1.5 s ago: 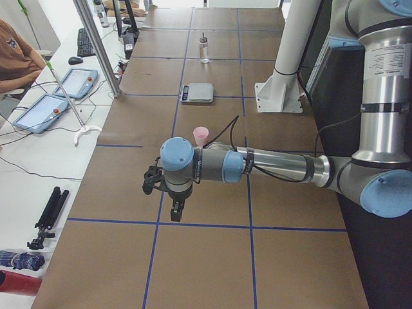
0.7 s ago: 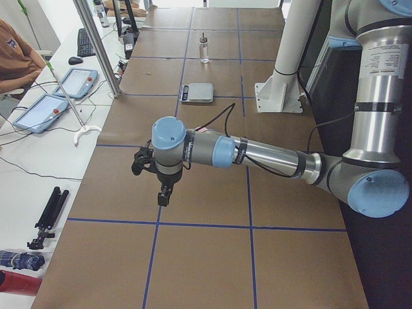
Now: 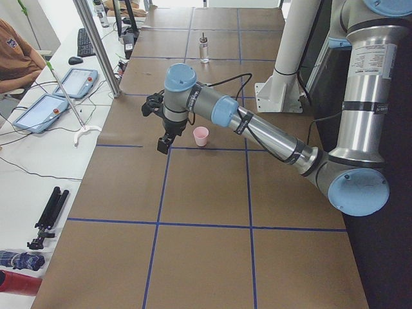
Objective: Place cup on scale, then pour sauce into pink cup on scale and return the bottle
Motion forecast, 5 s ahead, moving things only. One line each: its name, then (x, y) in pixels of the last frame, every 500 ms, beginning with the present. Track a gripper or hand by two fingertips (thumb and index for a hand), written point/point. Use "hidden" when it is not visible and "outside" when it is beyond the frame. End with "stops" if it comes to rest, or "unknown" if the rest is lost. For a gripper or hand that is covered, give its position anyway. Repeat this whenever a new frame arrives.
pink cup: (201, 136) (201, 136) (201, 136) (201, 136) (201, 136) (201, 136) (201, 136) (201, 136) (201, 136) (201, 135) (203, 125)
robot's left gripper: (165, 153)/(178, 137) (184, 139)/(190, 123) (193, 135)/(194, 120) (195, 142)/(195, 127) (197, 144)/(197, 130) (199, 145)/(199, 131) (199, 147)/(200, 134) (199, 148)/(199, 136) (199, 146)/(200, 136) (200, 143)/(200, 139) (202, 138)/(202, 138)

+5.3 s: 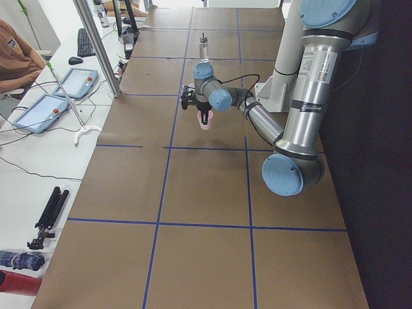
pink cup: (205, 120) (201, 102) (198, 85) (196, 72) (197, 77) (199, 82) stops
robot's left gripper: (205, 124)/(205, 123) (202, 91)/(202, 91) (197, 76)/(197, 76) (199, 77)/(199, 77) (199, 82)/(199, 82) (201, 85)/(201, 85) (201, 86)/(201, 86) (202, 88)/(200, 81) (201, 83)/(198, 73) (202, 85)/(201, 74) (189, 97)/(193, 85)
robot's right gripper: (203, 3)/outside (202, 2)/outside (202, 3)/outside (202, 4)/outside (202, 4)/outside (201, 3)/outside (200, 3)/outside (200, 3)/outside (199, 2)/outside (207, 1)/outside (216, 3)/outside

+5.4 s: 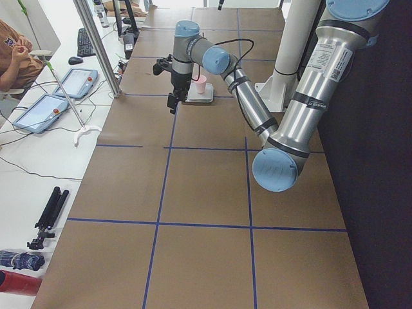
human hand on the left: (20, 46)/(25, 48) (18, 45)/(22, 46) (17, 45)/(21, 44) (17, 44)/(21, 43) (17, 44)/(21, 42) (16, 44)/(21, 41) (16, 43)/(21, 39) stops
robot's left gripper: (174, 113)/(183, 102) (160, 130)/(174, 120) (152, 160)/(168, 149) (152, 170)/(168, 158) (153, 174)/(169, 162) (156, 184)/(172, 170) (156, 185)/(171, 171) (155, 184)/(171, 170) stops
robot's right gripper: (220, 11)/(220, 7) (220, 24)/(221, 19) (219, 30)/(219, 24) (217, 37)/(216, 31) (217, 45)/(215, 38) (216, 50)/(214, 43) (214, 51)/(213, 43) (212, 54)/(211, 46) (209, 53)/(208, 45) (205, 55)/(205, 47) (204, 54)/(204, 46)

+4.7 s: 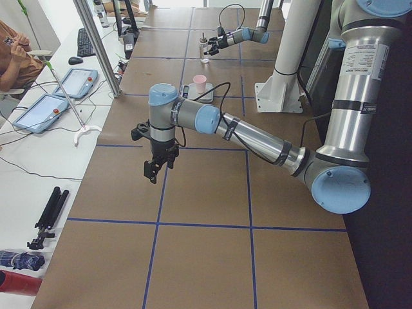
clear glass sauce bottle: (204, 50) (204, 50) (204, 50) (203, 49) (202, 47) (201, 46) (199, 43) (197, 40) (195, 40) (193, 42) (194, 50)
robot's left gripper: (154, 182)/(170, 169) (154, 181)/(170, 168) (154, 181)/(170, 168) (154, 181)/(170, 168) (154, 178)/(170, 166) (153, 176)/(170, 164) (153, 174)/(170, 161) stops
robot's right gripper: (204, 55)/(204, 46) (204, 54)/(203, 46) (203, 56)/(202, 47) (202, 56)/(202, 48) (200, 55)/(200, 49) (198, 53)/(198, 47) (197, 49)/(195, 43) (194, 47)/(192, 40) (191, 47)/(188, 38) (188, 51)/(186, 41) (191, 60)/(189, 50)

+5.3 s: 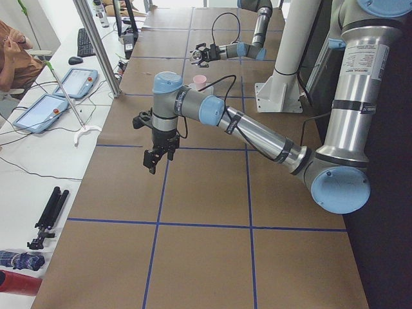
human hand on the left: (6, 42)/(9, 37) (5, 43)/(9, 37) (5, 43)/(9, 38) (5, 44)/(8, 39) (10, 45)/(15, 42) (16, 45)/(22, 45) stops
human hand on the right: (15, 33)/(10, 35) (15, 33)/(10, 35) (15, 33)/(10, 36) (14, 33)/(10, 36) (17, 36)/(13, 38) (21, 38)/(17, 41) stops

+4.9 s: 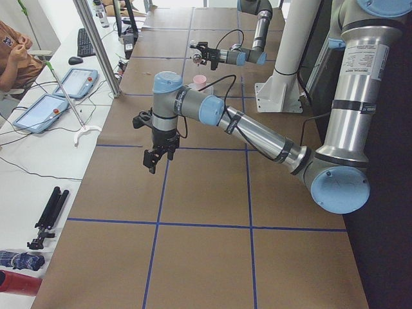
clear glass sauce bottle: (198, 59) (198, 58) (198, 58) (199, 57) (198, 56) (198, 54) (198, 53) (198, 52) (199, 50) (199, 48) (199, 45)
robot's left gripper: (153, 172)/(170, 160) (153, 172)/(170, 160) (153, 172)/(170, 160) (153, 171)/(170, 159) (153, 171)/(170, 159) (153, 170)/(170, 158) (153, 169)/(170, 157) (155, 164)/(172, 153) (156, 162)/(172, 150) (155, 159)/(172, 148) (156, 156)/(173, 145)
robot's right gripper: (191, 57)/(191, 48) (192, 57)/(192, 48) (192, 57)/(192, 48) (193, 57)/(193, 48) (193, 58)/(193, 48) (193, 58)/(193, 48) (194, 60)/(193, 49) (196, 58)/(194, 48) (196, 56)/(195, 48) (194, 50)/(194, 43) (194, 47)/(194, 41)

